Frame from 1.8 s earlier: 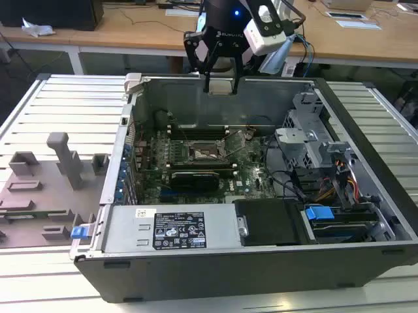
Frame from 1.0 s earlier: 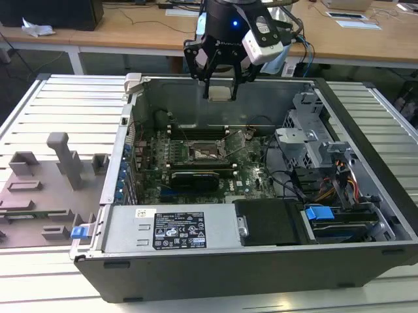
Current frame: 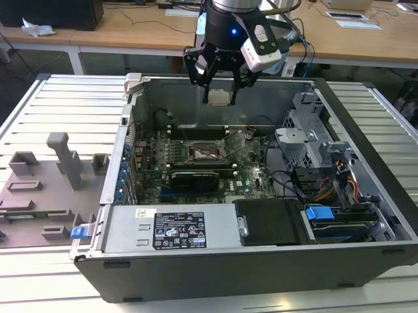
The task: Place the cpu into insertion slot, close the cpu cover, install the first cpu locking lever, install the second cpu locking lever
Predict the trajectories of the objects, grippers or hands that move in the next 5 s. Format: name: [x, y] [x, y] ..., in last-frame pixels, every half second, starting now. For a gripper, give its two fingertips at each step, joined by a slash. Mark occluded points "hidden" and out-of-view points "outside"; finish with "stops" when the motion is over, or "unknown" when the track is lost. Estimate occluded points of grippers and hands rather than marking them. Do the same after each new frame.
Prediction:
silver square CPU chip: [219, 98] [217, 101] [216, 103] [216, 104] [216, 105] stops
gripper: [230, 103]/[207, 102] [229, 106]/[206, 105] [227, 107]/[205, 106] [227, 108]/[205, 107] [227, 109]/[205, 108] stops

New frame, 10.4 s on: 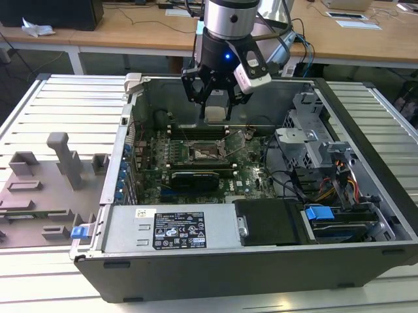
silver square CPU chip: [215, 114] [215, 115] [215, 115] [215, 116] [215, 116] [215, 117] [215, 118] [214, 120] [214, 122] [214, 124] [213, 126]
gripper: [226, 118]/[204, 117] [226, 118]/[204, 118] [225, 119]/[204, 118] [225, 119]/[204, 119] [225, 120]/[204, 119] [225, 121]/[204, 120] [225, 122]/[204, 121] [225, 124]/[203, 123] [224, 125]/[203, 124] [223, 126]/[203, 125] [223, 129]/[202, 128]

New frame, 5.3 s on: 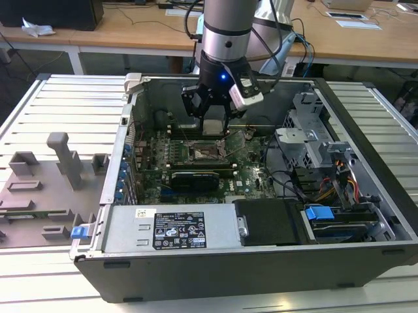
gripper: [223, 130]/[202, 130] [223, 132]/[202, 131] [222, 133]/[202, 132] [222, 134]/[202, 133] [222, 135]/[202, 134] [222, 136]/[202, 136] stops

